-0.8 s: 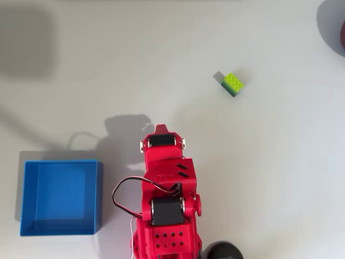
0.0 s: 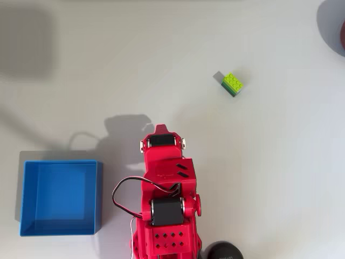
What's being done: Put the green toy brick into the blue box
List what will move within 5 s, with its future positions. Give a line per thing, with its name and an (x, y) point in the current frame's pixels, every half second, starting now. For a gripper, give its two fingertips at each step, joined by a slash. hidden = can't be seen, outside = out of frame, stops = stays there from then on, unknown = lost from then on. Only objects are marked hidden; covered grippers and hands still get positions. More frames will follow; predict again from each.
green toy brick: (232, 85) (232, 85) (232, 85) (232, 85) hidden hidden hidden hidden hidden hidden (108, 120)
red robot gripper: (161, 125)/(161, 129) (186, 106)/(184, 115) (211, 87)/(207, 100) (230, 77)/(223, 96) (237, 77)/(228, 100) (237, 76)/(229, 95) (236, 78)/(229, 93) (235, 80)/(229, 92) (227, 78)/(223, 89) (178, 78)/(178, 89) (100, 114)/(108, 125)

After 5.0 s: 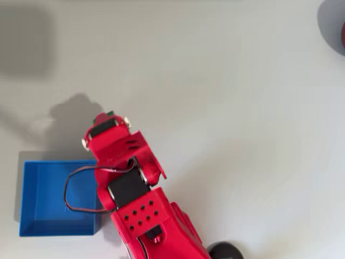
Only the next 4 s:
green toy brick: (108, 120) (74, 153) (65, 182) (63, 180) (61, 178) stops
red robot gripper: (100, 114)/(108, 125) (64, 153)/(74, 161) (53, 183)/(66, 189) (88, 160)/(96, 165) (122, 137)/(126, 142) (144, 123)/(146, 127) (147, 123)/(148, 128) (151, 123)/(151, 128) (153, 123)/(153, 128)

